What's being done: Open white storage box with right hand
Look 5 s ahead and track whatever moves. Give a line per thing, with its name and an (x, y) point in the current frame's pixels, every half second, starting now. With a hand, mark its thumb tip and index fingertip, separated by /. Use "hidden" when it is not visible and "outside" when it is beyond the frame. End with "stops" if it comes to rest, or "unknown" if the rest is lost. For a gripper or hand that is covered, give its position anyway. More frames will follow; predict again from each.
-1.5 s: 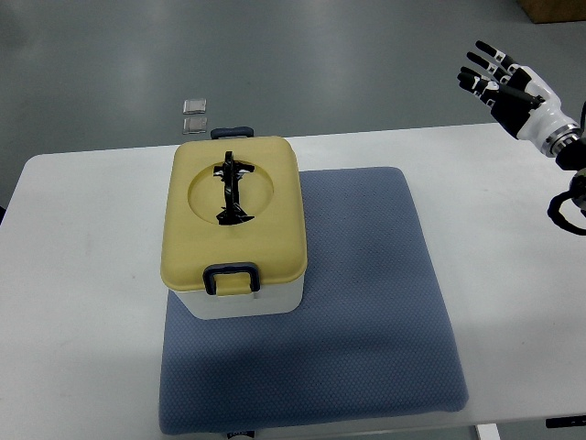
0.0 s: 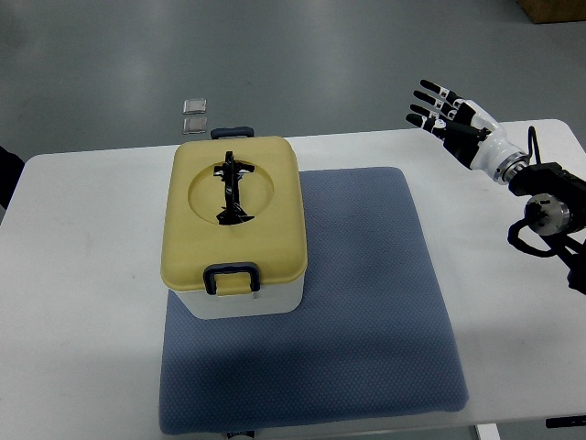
yellow lid with black handle: (233, 211) (233, 211) (233, 211) (233, 211) (233, 210) (233, 210) (233, 209) (238, 198) (262, 176) (334, 169) (407, 162)
white and black robot hand: (408, 118)/(410, 114) (380, 150)/(385, 121) (345, 166)/(341, 117) (307, 170)/(284, 107) (276, 174)/(241, 107) (257, 177)/(220, 123) (237, 180)/(199, 138) (233, 170)/(198, 139) (263, 143)/(238, 121) (340, 135)/(318, 114) (417, 127)/(397, 107)

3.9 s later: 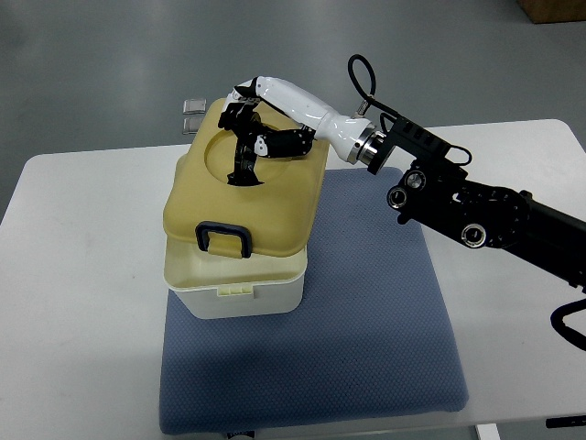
yellow lid with black handle: (248, 178) (320, 171) (392, 164) (431, 170) (420, 198) (408, 225) (402, 241) (403, 240) stops
white and black robot hand: (247, 145)/(223, 123) (325, 137)/(302, 116) (402, 129)/(381, 109) (442, 138)/(423, 119) (427, 172)/(408, 157) (411, 207)/(392, 195) (402, 230)/(384, 213) (405, 235)/(389, 198) (408, 239)/(393, 184) (417, 208)/(415, 155) (430, 151)/(450, 116)

